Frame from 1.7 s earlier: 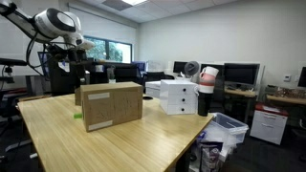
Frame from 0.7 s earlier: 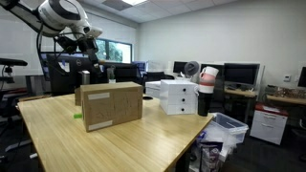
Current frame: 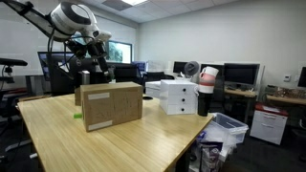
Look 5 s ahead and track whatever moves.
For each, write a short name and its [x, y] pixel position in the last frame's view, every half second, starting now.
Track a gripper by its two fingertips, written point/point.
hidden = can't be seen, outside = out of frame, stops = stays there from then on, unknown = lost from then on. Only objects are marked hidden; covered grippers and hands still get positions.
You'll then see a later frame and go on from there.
brown cardboard box: [110, 105] [108, 106] [107, 107] [104, 107] [101, 109] [98, 110] stops
gripper: [109, 80]/[110, 82] [111, 84]/[111, 84] [108, 84]/[108, 84] [103, 85]/[103, 85] [91, 96]/[91, 96] [87, 105]/[87, 105] [88, 103]/[87, 104] [89, 93]/[87, 96] [80, 92]/[79, 95] [69, 95]/[68, 98] [65, 99]/[64, 101]

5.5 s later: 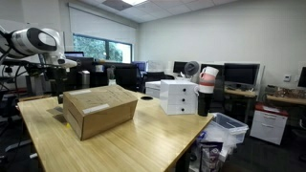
brown cardboard box: [99, 110] [99, 110] [99, 110] [99, 110] [99, 110] [100, 110] [102, 105] [105, 98] [111, 92] [120, 86] [125, 80]
assorted colourful toy blocks: [97, 118] [97, 118] [97, 118] [97, 118] [97, 118] [98, 118] [103, 116] [108, 114] [108, 113] [109, 111] [110, 110]
gripper: [63, 103]/[62, 104] [60, 106]/[60, 107] [62, 108]/[62, 108] [66, 105]/[66, 106] [65, 106]/[65, 109] [64, 110]/[64, 113] [70, 103]/[70, 104] [78, 91]/[78, 91] [83, 83]/[84, 84] [90, 73]/[90, 74] [94, 67]/[94, 68]

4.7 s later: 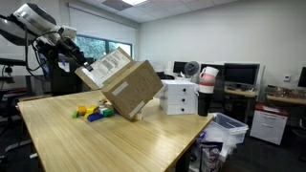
brown cardboard box: [123, 84] [126, 76] [124, 68] [132, 68] [141, 70] [145, 73] [148, 76] [149, 83] [149, 92] [149, 100] [141, 101]
gripper: [92, 70]/[92, 71] [95, 65]/[95, 65] [98, 59]/[98, 60] [103, 56]/[104, 57] [115, 59]/[116, 60] [122, 61]/[123, 62] [125, 61]/[125, 62] [125, 58]/[125, 59] [127, 56]/[127, 58] [125, 58]/[125, 60] [115, 64]/[114, 65]

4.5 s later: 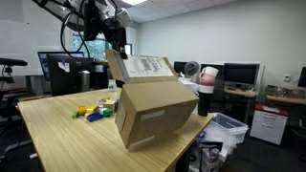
brown cardboard box: [149, 101] [141, 101] [132, 102] [124, 101] [117, 94] [108, 88] [107, 88] [106, 94] [104, 104] [103, 113] [103, 114]
gripper: [125, 59]/[124, 60] [114, 64]/[114, 65] [107, 58]/[106, 59] [101, 58]/[100, 59] [97, 54]/[97, 55] [94, 51]/[93, 51] [94, 51]/[94, 51] [97, 54]/[95, 55] [100, 52]/[95, 53] [98, 47]/[91, 49] [100, 61]/[93, 64]

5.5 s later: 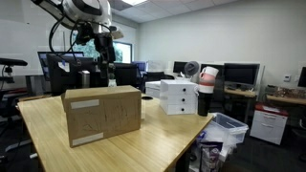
brown cardboard box: [103, 114] [103, 114] [103, 114] [102, 115] [103, 118] [104, 122] [105, 123] [100, 124] [92, 125] [86, 121] [86, 118]
gripper: [111, 74]/[104, 78] [116, 78]/[112, 85] [113, 78]/[112, 88] [114, 81]/[112, 92] [120, 91]/[116, 99] [120, 91]/[118, 95] [119, 91]/[117, 94] [116, 91]/[114, 94] [107, 90]/[104, 93] [100, 89]/[98, 91] [97, 89]/[97, 89]

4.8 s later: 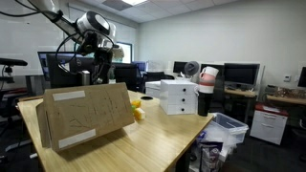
brown cardboard box: [85, 115] [88, 121] [91, 127] [91, 127] [91, 127] [91, 127] [91, 127] [91, 127] [91, 127] [89, 124] [91, 117]
gripper: [98, 89]/[96, 90] [98, 89]/[98, 89] [106, 81]/[106, 82] [124, 69]/[124, 70] [136, 69]/[137, 74] [140, 68]/[147, 82] [134, 58]/[144, 81] [130, 62]/[134, 87] [126, 65]/[122, 89] [113, 75]/[109, 92] [110, 85]/[107, 92]

